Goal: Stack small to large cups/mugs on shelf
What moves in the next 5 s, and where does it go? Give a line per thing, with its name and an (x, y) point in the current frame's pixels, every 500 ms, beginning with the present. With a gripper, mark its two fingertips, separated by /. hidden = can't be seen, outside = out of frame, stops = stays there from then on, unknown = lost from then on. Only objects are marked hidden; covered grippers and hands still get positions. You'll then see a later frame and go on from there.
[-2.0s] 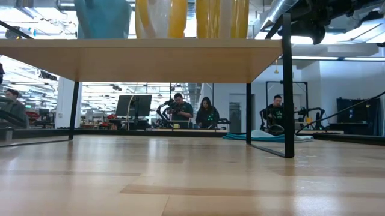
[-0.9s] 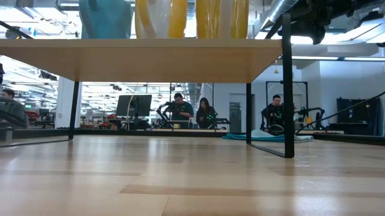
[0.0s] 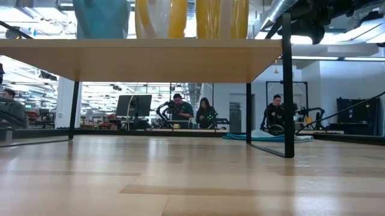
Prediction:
robot's left gripper: (113, 19)/(113, 18) (113, 20)/(113, 16) (112, 19)/(112, 12) (113, 20)/(113, 14) (108, 32)/(107, 26) (108, 32)/(107, 26) (100, 33)/(99, 27) (106, 32)/(104, 27) stops

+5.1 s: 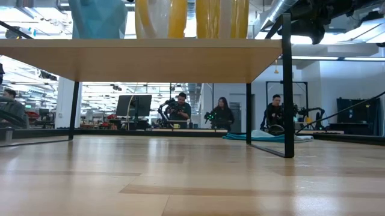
robot's left gripper: (105, 32)/(104, 27) (105, 35)/(103, 21) (130, 3)/outside outside outside (89, 9)/(93, 4) (85, 22)/(90, 18) (86, 43)/(93, 40) (95, 52)/(102, 48) (99, 65)/(106, 60) (96, 67)/(104, 63)
robot's right gripper: (277, 20)/(279, 32) (277, 20)/(279, 32) (277, 20)/(279, 32) outside/(280, 10) outside outside outside/(299, 7) (318, 3)/(306, 16) (310, 20)/(300, 32) (311, 19)/(301, 32) (308, 25)/(299, 37)

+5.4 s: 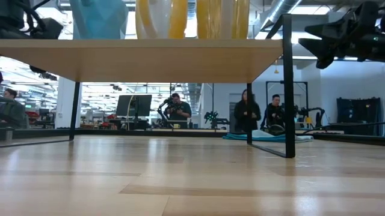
robot's left gripper: (88, 66)/(98, 65) (81, 72)/(92, 71) (82, 72)/(93, 71) (82, 72)/(93, 71) (90, 71)/(100, 71) stops
robot's right gripper: (306, 29)/(298, 40) (305, 31)/(298, 43) (302, 41)/(296, 52) (294, 67)/(297, 74) stops

